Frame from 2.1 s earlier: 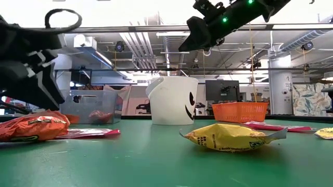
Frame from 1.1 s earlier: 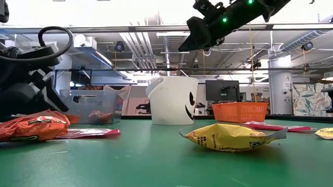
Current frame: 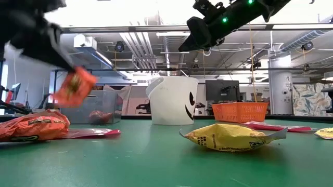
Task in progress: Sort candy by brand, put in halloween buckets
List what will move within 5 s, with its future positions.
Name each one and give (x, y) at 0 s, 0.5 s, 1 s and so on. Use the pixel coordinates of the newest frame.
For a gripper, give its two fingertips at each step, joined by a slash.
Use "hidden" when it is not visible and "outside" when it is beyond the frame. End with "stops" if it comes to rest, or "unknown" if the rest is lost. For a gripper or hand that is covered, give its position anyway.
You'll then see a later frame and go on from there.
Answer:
orange Reese's candy packet: (74, 87) (79, 96) (84, 105) (87, 112) (88, 112) (88, 111) (89, 109) (90, 102) (91, 94) (88, 74) (82, 113)
left gripper: (72, 71)/(75, 69) (74, 81)/(78, 78) (76, 91)/(80, 86) (77, 103)/(82, 97) (72, 120)/(80, 112) (73, 123)/(81, 117) (79, 121)/(83, 118) (79, 112)/(82, 109) (79, 103)/(81, 100) (80, 72)/(82, 70) (77, 73)/(80, 70)

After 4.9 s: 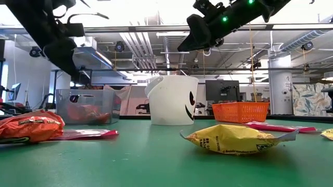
flat pink candy packet: (83, 135) (83, 135) (83, 135) (83, 135) (83, 134) (83, 134) (82, 128) (112, 82) (177, 50) (222, 78) hidden
left gripper: (75, 79)/(79, 76) (82, 49)/(85, 46) (81, 37)/(84, 34) (80, 24)/(82, 22) (82, 23)/(85, 20) (84, 23)/(87, 19) (87, 24)/(91, 20) (89, 14)/(92, 11) (90, 4)/(93, 2) (88, 5)/(91, 3) (85, 9)/(88, 5)
right gripper: (177, 50)/(180, 51) (172, 33)/(174, 40) (137, 44)/(144, 52) (102, 54)/(115, 64) (93, 92)/(107, 95) (84, 130)/(98, 126) (90, 133)/(98, 130) (127, 84)/(132, 84) (190, 48)/(194, 49) (231, 75)/(234, 74) (240, 99)/(246, 95)

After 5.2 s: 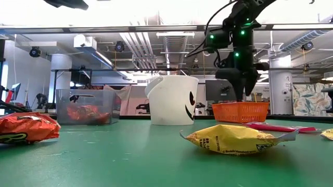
flat pink candy packet: hidden hidden hidden hidden hidden (36, 59) (85, 23) (119, 1) (143, 11) (207, 47) (224, 68)
left gripper: (85, 10)/(88, 6) (14, 71)/(19, 68) (2, 112)/(9, 108) (3, 124)/(11, 122) (9, 112)/(14, 111) (19, 56)/(24, 54) outside outside outside (79, 19)/(84, 17) (59, 56)/(70, 53)
right gripper: (239, 101)/(248, 96) (220, 81)/(229, 79) (214, 75)/(222, 75) (212, 74)/(221, 74) (211, 73)/(219, 73) (197, 60)/(203, 62) (155, 23)/(161, 23) (133, 0)/(138, 0) (154, 8)/(158, 9) (216, 44)/(219, 45) (222, 54)/(225, 54)

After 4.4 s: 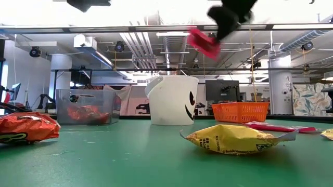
flat pink candy packet: (204, 43) (221, 64) (237, 84) (254, 105) stops
orange Reese's candy packet: (24, 128) (25, 129) (25, 129) (26, 130) (27, 129) (27, 129) (30, 124) (43, 100) (67, 78) (90, 83) (87, 110)
left gripper: (83, 12)/(86, 9) (63, 48)/(73, 46) (42, 85)/(59, 83) (22, 122)/(46, 119) (37, 110)/(44, 108) (38, 92)/(50, 90) (17, 110)/(51, 113) (37, 89)/(53, 88) (65, 72)/(70, 69) (90, 67)/(94, 65) (104, 54)/(108, 52)
right gripper: (214, 42)/(217, 43) (221, 52)/(224, 52) (227, 62)/(230, 62) (234, 72)/(237, 72) (232, 72)/(235, 72) (231, 71)/(234, 72) (230, 71)/(232, 71) (229, 70)/(232, 71) (227, 70)/(230, 70) (226, 71)/(229, 71) (238, 78)/(241, 78)

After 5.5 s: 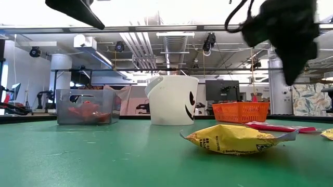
yellow candy packet: (331, 134) (331, 134) (330, 135) (319, 124) (202, 33) (165, 64) hidden hidden hidden hidden hidden
yellow candy packet: (235, 139) (235, 139) (235, 139) (235, 139) (235, 139) (235, 139) (235, 139) (235, 139) (238, 138) (239, 78) (192, 42)
left gripper: (101, 30)/(105, 27) (104, 27)/(107, 24) (104, 27)/(107, 24) (104, 30)/(106, 28) (62, 37)/(78, 24) (96, 41)/(101, 18) (129, 77)/(141, 51) (161, 121)/(184, 94) (193, 146)/(209, 126) (194, 95)/(200, 86) (162, 52)/(165, 48)
right gripper: (288, 85)/(291, 85) (332, 112)/(332, 109) (332, 134)/(332, 132) (323, 122)/(329, 121) (194, 27)/(197, 29) (172, 40)/(178, 44) (187, 33)/(189, 30) (212, 21)/(207, 9) (223, 19)/(216, 3) (227, 23)/(218, 8) (232, 31)/(224, 20)

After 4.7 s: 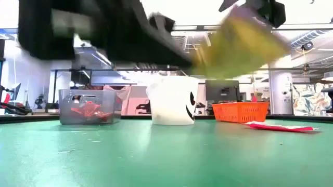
yellow candy packet: (239, 48) (161, 38) hidden hidden hidden hidden hidden hidden hidden hidden hidden
orange Reese's candy packet: hidden hidden hidden hidden hidden hidden hidden hidden (65, 41) (76, 63) (95, 100)
left gripper: (191, 68)/(195, 63) (143, 41)/(145, 38) (115, 43)/(119, 42) (88, 45)/(92, 45) (67, 47)/(71, 48) outside outside outside (67, 37)/(71, 35) (78, 49)/(81, 47) (96, 69)/(99, 67)
right gripper: (229, 25)/(219, 10) (235, 35)/(228, 26) (234, 39)/(227, 32) (232, 43)/(226, 37) (231, 46)/(225, 40) (230, 46)/(224, 39) (230, 45)/(224, 40) (230, 45)/(224, 40) (230, 46)/(224, 40) (231, 46)/(225, 40) (232, 47)/(227, 41)

